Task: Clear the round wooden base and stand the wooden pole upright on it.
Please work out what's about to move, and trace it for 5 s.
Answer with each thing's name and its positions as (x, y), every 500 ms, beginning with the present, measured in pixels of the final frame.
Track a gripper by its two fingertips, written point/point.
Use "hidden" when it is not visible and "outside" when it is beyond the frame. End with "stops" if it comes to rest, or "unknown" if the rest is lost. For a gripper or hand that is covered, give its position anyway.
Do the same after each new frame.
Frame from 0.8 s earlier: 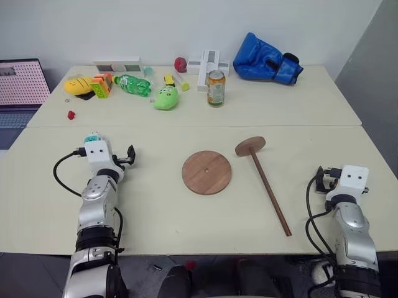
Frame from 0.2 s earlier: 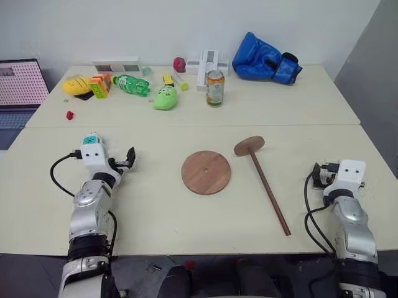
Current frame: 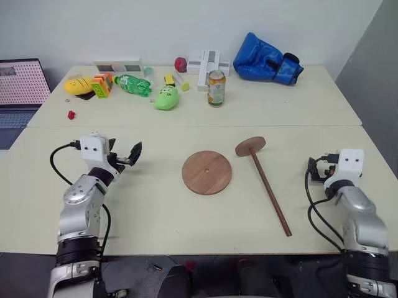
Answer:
wooden pole with round top: (266, 181) (266, 181) (266, 181) (266, 182) (264, 181) (213, 104) (201, 109) (200, 111) (200, 113) stops
left gripper: (115, 138)/(141, 142) (185, 155)/(198, 178) (206, 167)/(215, 197) (207, 171)/(216, 201) (209, 172)/(218, 205) (172, 158)/(191, 178) (159, 165)/(183, 181) (158, 166)/(183, 183) stops
right gripper: (310, 158)/(325, 163) (280, 159)/(285, 162) (256, 169)/(259, 171) (252, 173)/(255, 174) (253, 173)/(256, 174) (207, 103)/(210, 109) (197, 111)/(202, 110) (196, 114)/(201, 111) (195, 116)/(201, 113) stops

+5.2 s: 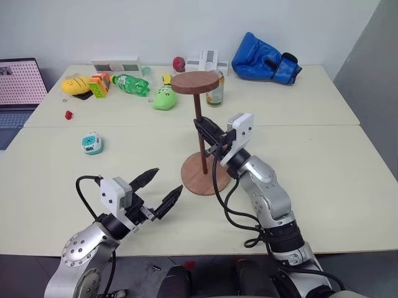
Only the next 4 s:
wooden pole with round top: (199, 115) (199, 114) (199, 114) (199, 117) (204, 120) stops
right gripper: (193, 119)/(200, 116) (195, 118)/(201, 116) (194, 118)/(201, 116) (194, 122)/(201, 119) (199, 129)/(206, 126) (199, 133)/(205, 129) (202, 136)/(209, 132) (204, 144)/(211, 137) (205, 153)/(212, 143)

